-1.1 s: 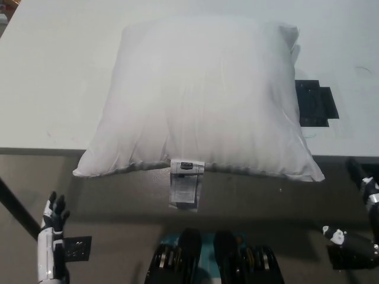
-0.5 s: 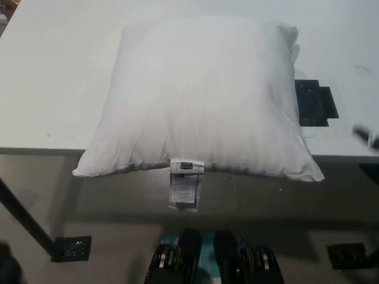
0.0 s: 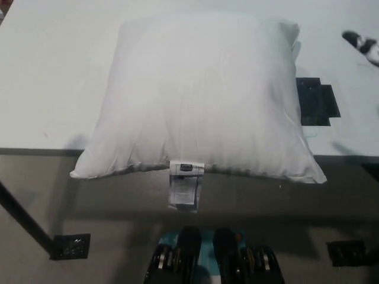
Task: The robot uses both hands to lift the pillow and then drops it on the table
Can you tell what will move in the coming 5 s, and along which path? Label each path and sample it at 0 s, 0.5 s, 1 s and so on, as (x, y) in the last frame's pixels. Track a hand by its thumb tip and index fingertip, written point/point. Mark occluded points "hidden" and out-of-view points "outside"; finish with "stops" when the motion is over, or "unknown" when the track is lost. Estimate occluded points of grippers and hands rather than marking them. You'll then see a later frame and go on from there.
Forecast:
white pillow: (203, 95) (203, 95) (204, 95) (208, 95) (210, 96) (208, 96) (205, 95) (204, 69) (212, 44) (231, 47) (222, 56)
left hand: outside outside (80, 58)/(74, 42) (114, 98)/(111, 89) (119, 94)/(117, 85) (127, 92)/(126, 82) (131, 93)/(134, 80) (106, 57)/(115, 43) (89, 22)/(102, 4) (88, 32)/(94, 0) (112, 31)/(112, 8)
right hand: (343, 34)/(378, 0) (299, 21)/(357, 0) (282, 55)/(322, 7) (278, 71)/(303, 40) (274, 82)/(294, 61) (268, 91)/(280, 74) (262, 101)/(269, 78) (277, 74)/(284, 43) (312, 38)/(322, 0) (340, 35)/(348, 0) (308, 44)/(317, 7)

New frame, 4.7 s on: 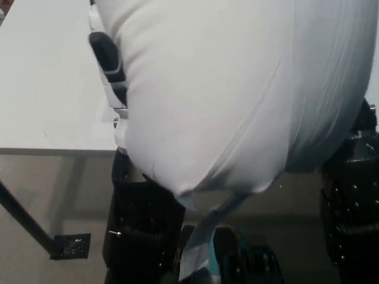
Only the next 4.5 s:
white pillow: (237, 50) (212, 59) (207, 98) (204, 100) (205, 106) stops
left hand: (95, 34)/(96, 0) (124, 30)/(122, 13) (120, 85)/(118, 75) (115, 87)/(107, 73) (113, 108)/(92, 82) (80, 109)/(54, 72) (81, 180)/(63, 141) (84, 233)/(73, 197) (94, 234)/(85, 209) (98, 227)/(89, 199)
right hand: (343, 35)/(349, 0) (284, 50)/(295, 12) (262, 76)/(265, 43) (262, 77)/(271, 38) (277, 89)/(310, 34) (309, 77)/(344, 2) (314, 170)/(347, 100) (318, 241)/(348, 175) (316, 245)/(343, 183) (317, 241)/(344, 179)

